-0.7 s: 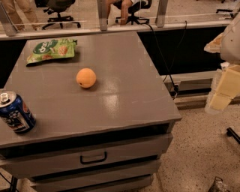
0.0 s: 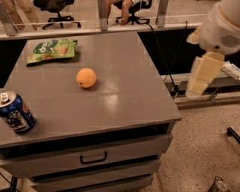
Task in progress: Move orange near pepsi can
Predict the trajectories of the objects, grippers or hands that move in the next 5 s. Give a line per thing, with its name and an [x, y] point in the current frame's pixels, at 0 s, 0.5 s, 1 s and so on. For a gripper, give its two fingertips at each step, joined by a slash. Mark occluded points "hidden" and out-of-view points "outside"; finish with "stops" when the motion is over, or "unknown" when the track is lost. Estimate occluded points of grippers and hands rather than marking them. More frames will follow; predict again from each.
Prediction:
orange: [86, 78] [86, 78] [86, 78] [86, 78] [86, 78] [86, 78] [84, 78] [78, 77] [63, 84] [52, 92] [51, 94]
robot gripper: [191, 96]/[187, 40] [146, 74]/[143, 28] [116, 72]/[115, 31] [94, 80]/[95, 42] [83, 88]/[83, 54] [79, 93]/[78, 68] [78, 92]/[76, 73] [72, 91]/[69, 72] [57, 99]/[53, 79] [47, 107]/[42, 87] [46, 109]/[40, 89]

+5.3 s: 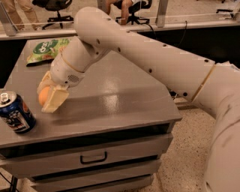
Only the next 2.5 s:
orange: [49, 96] [44, 98] [40, 99] [39, 100] [41, 103] [42, 105]
robot gripper: [44, 111]/[38, 92] [41, 113]/[32, 94] [38, 113]/[27, 96] [39, 115]/[24, 94] [45, 120]/[22, 85] [49, 123]/[20, 79]

